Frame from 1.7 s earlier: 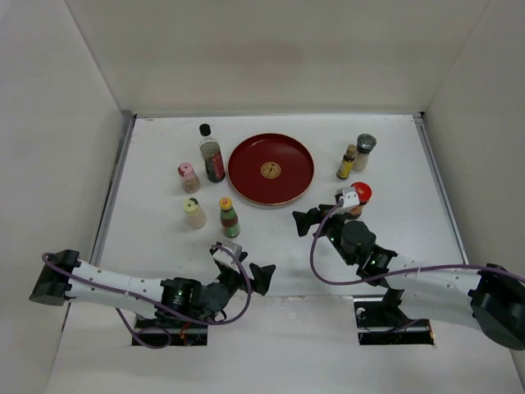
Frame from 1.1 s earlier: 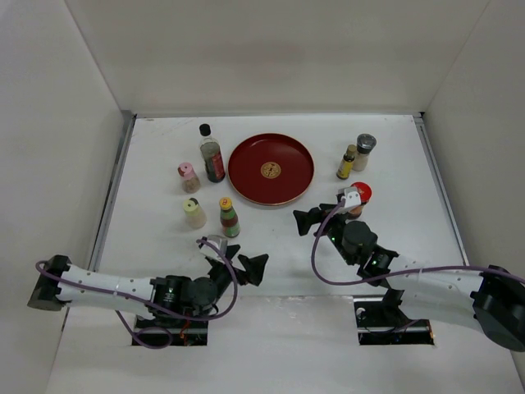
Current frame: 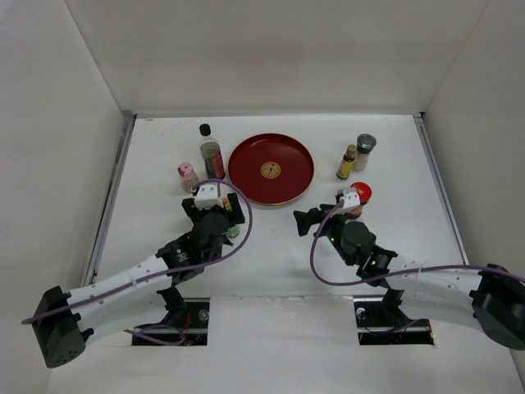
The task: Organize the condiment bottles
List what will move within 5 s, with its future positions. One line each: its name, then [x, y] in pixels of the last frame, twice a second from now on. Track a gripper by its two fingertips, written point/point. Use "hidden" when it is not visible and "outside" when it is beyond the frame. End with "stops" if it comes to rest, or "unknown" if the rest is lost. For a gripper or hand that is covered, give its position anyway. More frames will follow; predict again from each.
green-label sauce bottle with yellow cap: [229, 218] [244, 188] [259, 159] [266, 148] hidden hidden [256, 136] stops
tall dark sauce bottle with black cap: [212, 154] [212, 154] [212, 154] [212, 154] [212, 154] [212, 154] hidden [212, 154] [212, 154] [216, 151] [232, 145]
robot's left gripper: [207, 201]/[236, 198] [224, 195]/[235, 195] [247, 138]/[257, 137] [256, 123]/[266, 123] [248, 116]/[267, 116] [246, 106]/[271, 105] [204, 106]/[227, 101] [197, 128]/[216, 123] [201, 130]/[210, 128] [207, 129]/[217, 128] [220, 118]/[231, 117]
robot's right gripper: [294, 211]/[319, 205] [293, 213]/[318, 206] [304, 210]/[308, 209] [298, 214]/[304, 212] [296, 215]/[302, 213] [292, 215]/[309, 210] [289, 216]/[311, 210] stops

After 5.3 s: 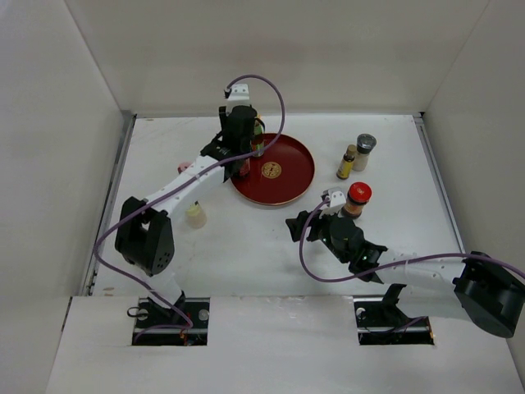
red-lidded jar: [357, 200] [357, 200] [357, 200] [357, 200] [357, 200] hidden [322, 176] [285, 147] [282, 141] stops
robot's left gripper: [232, 124]/[243, 123] [238, 123]/[249, 122] [218, 131]/[250, 126] [226, 188]/[238, 187] [253, 215]/[269, 218] [262, 217]/[277, 221] [252, 214]/[267, 217] [240, 212]/[255, 213] [242, 214]/[256, 215] stops
robot's right gripper: [287, 219]/[310, 212] [286, 219]/[310, 212] [288, 218]/[309, 211] [310, 193]/[329, 190] [345, 192]/[374, 198] [345, 197]/[366, 201] [317, 167]/[340, 169] [275, 137]/[294, 136] [273, 138]/[293, 136] [284, 117]/[311, 118] [346, 142]/[369, 148]

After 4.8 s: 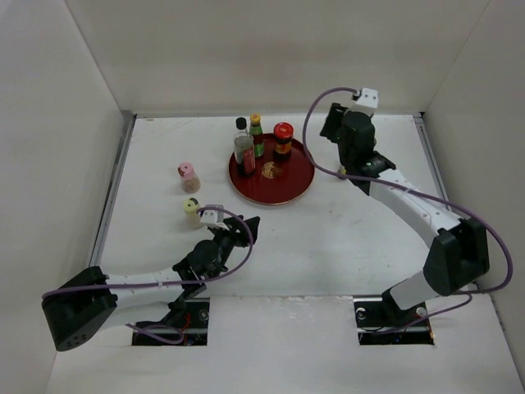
small yellow-label bottle: [347, 162] [347, 162] [347, 162] [321, 139] [306, 141] [297, 148] stops
salt grinder with dark top: hidden hidden [363, 152] [363, 152] [363, 152] [363, 152] [363, 152] [363, 152] hidden [311, 178] [284, 167]
robot's right gripper: [328, 118]/[347, 122] [346, 147]/[366, 152] [346, 148]/[356, 150] [326, 129]/[336, 129] [304, 131]/[313, 130] [292, 138]/[309, 138] [315, 122]/[343, 126] [354, 142]/[379, 149] [357, 142]/[376, 146] [327, 162]/[347, 163] [269, 148]/[288, 146]

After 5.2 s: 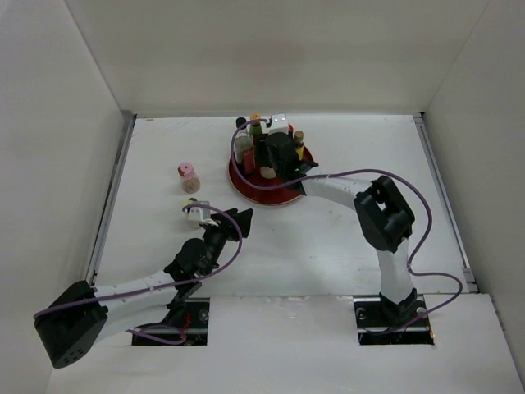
shaker with pale yellow cap: [194, 213] [194, 213] [194, 213] hidden hidden hidden hidden hidden [292, 172] stops
robot's left gripper: [237, 208]/[251, 208] [234, 209]/[250, 209] [218, 196]/[245, 191] [180, 199]/[206, 190] [181, 206]/[203, 198] [198, 203]/[213, 199] [269, 165]/[284, 165] [285, 163]/[299, 164] [278, 159]/[305, 161] [185, 167]/[212, 155] [173, 161]/[196, 148]
robot's right gripper: [261, 152]/[280, 148] [262, 147]/[288, 143] [313, 176]/[325, 176] [317, 182]/[339, 184] [319, 180]/[342, 184] [319, 182]/[341, 186] [328, 178]/[350, 185] [339, 176]/[360, 184] [338, 178]/[359, 187] [335, 178]/[356, 186] [333, 178]/[355, 187]

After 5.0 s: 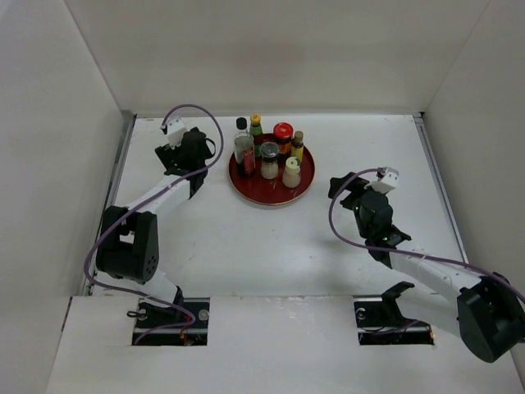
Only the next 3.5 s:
shaker with pink cap: hidden hidden [226, 182] [251, 176] hidden hidden [262, 181] [262, 181]
robot's left gripper: [173, 161]/[196, 148] [175, 169]/[192, 161] [182, 176]/[195, 170] [246, 168]/[259, 166] [254, 172]/[268, 171] [244, 170]/[274, 169] [188, 193]/[217, 183] [179, 231]/[204, 215]

